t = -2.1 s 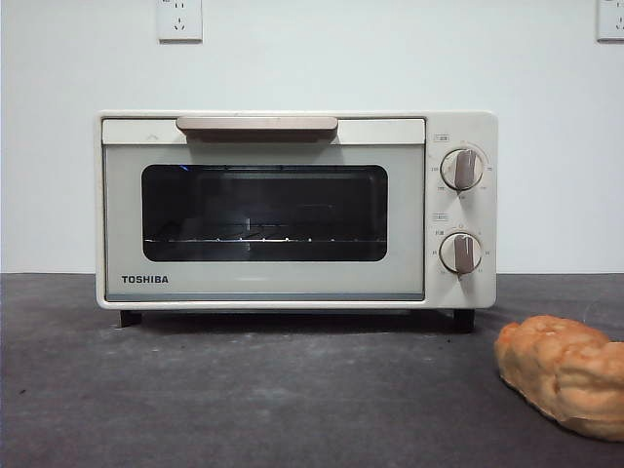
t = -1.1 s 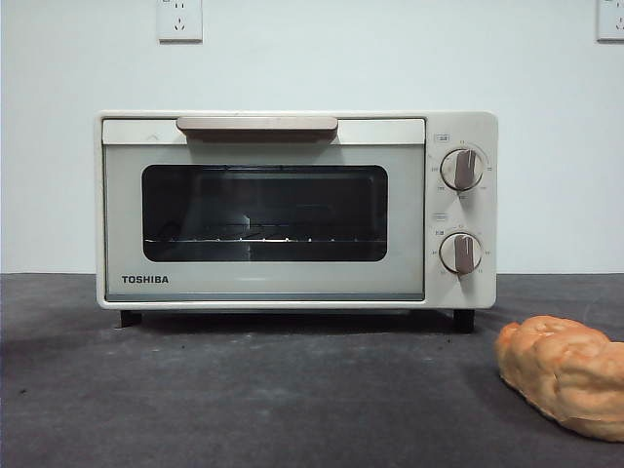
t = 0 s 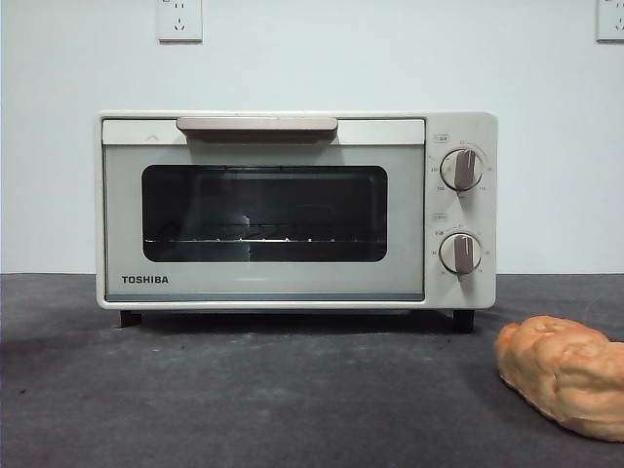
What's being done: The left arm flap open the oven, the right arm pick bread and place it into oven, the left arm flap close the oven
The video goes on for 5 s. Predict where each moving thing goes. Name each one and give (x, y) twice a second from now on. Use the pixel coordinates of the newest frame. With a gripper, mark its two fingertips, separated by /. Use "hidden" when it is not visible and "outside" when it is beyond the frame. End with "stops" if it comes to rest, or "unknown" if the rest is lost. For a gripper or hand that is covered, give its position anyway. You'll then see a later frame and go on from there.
golden bread loaf: (570, 377) (570, 377) (570, 377) (569, 339) (573, 197) (582, 96) (583, 86) stops
oven door with glass window: (264, 209) (264, 209) (264, 209) (264, 209) (264, 209) (264, 209) (264, 209) (264, 209) (262, 208) (259, 209) (249, 254)
left gripper: outside outside outside outside (55, 20)/(61, 13) (163, 41)/(168, 33) (222, 78)/(227, 71) (231, 111)/(237, 106) (249, 123)/(255, 117) (272, 130)/(279, 123) (246, 194)/(257, 188)
right gripper: outside (536, 288)/(622, 275) (504, 356)/(602, 339) (524, 335)/(599, 313) (531, 190)/(607, 174) (546, 94)/(616, 82) (548, 85)/(618, 71) stops

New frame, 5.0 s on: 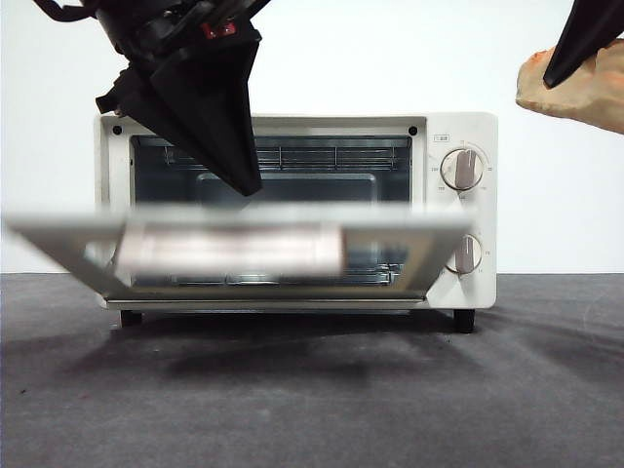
golden bread loaf: (583, 86) (562, 96) (449, 136) (314, 181) (293, 222) (291, 227) (291, 227) (291, 227) (291, 227) (291, 225) (295, 215)
oven door with glass window: (249, 250) (249, 331) (249, 331) (249, 331) (249, 331) (249, 331) (249, 331) (249, 331) (249, 331) (249, 320) (249, 278)
left gripper: (248, 194)/(258, 188) (180, 166)/(191, 160) (22, 75)/(32, 68) outside outside outside outside (5, 154)/(10, 148) (21, 285)/(30, 279) (33, 343)/(42, 337) (67, 325)/(74, 316)
right gripper: (548, 85)/(618, 71) (523, 94)/(595, 82) (398, 127)/(473, 127) (280, 170)/(337, 177) (264, 197)/(319, 210) (243, 176)/(325, 195) (324, 16)/(407, 49) (453, 0)/(521, 38) outside outside outside

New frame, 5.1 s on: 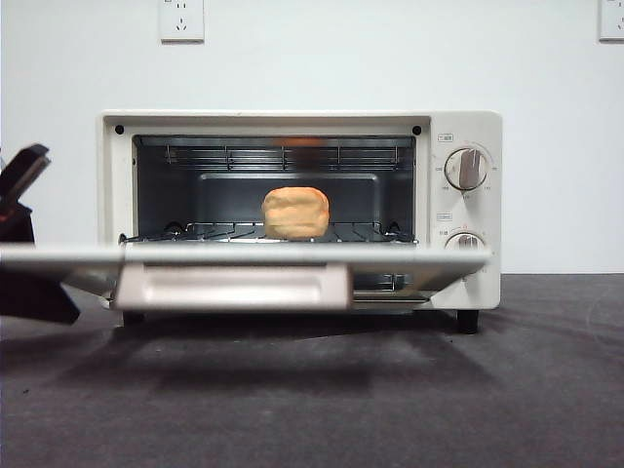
oven door with glass window: (249, 273) (258, 214) (264, 209) stops
left gripper: (71, 323)/(78, 313) (98, 260)/(103, 253) (118, 199)/(122, 191) (106, 141)/(110, 133) outside outside outside outside outside outside outside

